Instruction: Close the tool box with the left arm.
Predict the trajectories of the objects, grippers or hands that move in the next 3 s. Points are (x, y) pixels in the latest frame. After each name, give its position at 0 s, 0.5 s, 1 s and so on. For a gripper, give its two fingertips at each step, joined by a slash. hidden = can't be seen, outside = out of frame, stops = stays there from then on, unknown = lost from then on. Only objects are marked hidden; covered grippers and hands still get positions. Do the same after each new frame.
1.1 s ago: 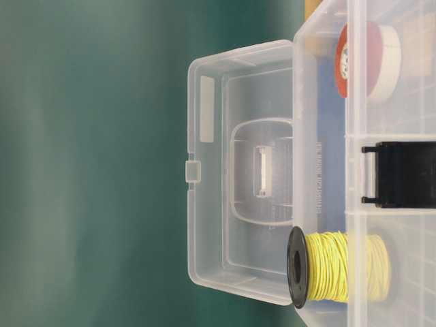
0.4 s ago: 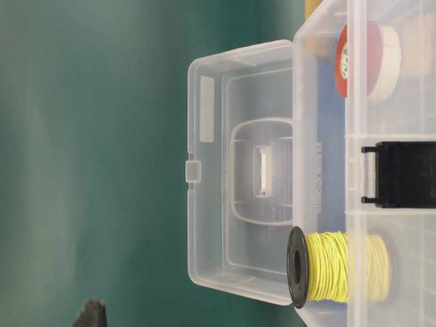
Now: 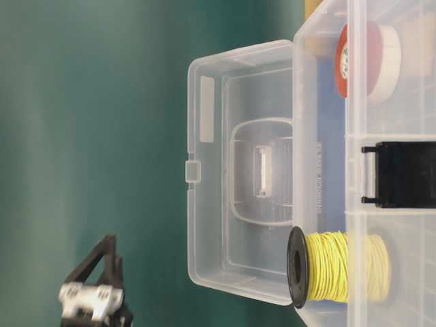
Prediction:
translucent plastic toolbox lid: (242, 172) (242, 172) (242, 172) (228, 172) (248, 170) (292, 167) (298, 167)
black robot gripper: (109, 236)/(114, 236) (179, 198)/(183, 201) (208, 198)/(212, 202) (174, 194)/(178, 198) outside outside outside

